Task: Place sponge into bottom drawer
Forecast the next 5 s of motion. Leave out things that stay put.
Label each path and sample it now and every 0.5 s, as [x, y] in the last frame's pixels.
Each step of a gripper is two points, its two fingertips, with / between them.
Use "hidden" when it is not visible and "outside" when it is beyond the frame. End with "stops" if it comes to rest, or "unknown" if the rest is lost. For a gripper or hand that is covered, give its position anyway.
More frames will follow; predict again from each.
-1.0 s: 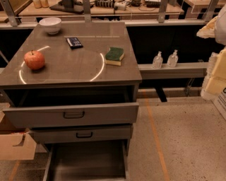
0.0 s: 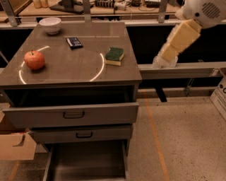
robot gripper: [156, 65]/[176, 15] [139, 43]/[162, 7] [129, 33]/[152, 3] [124, 34]/[148, 4] [127, 43]/[149, 10] [126, 51]/[147, 20] [122, 60]/[143, 33] [114, 65]/[136, 38] [109, 69]/[130, 44] [108, 66]/[124, 46] [107, 62]/[118, 48]

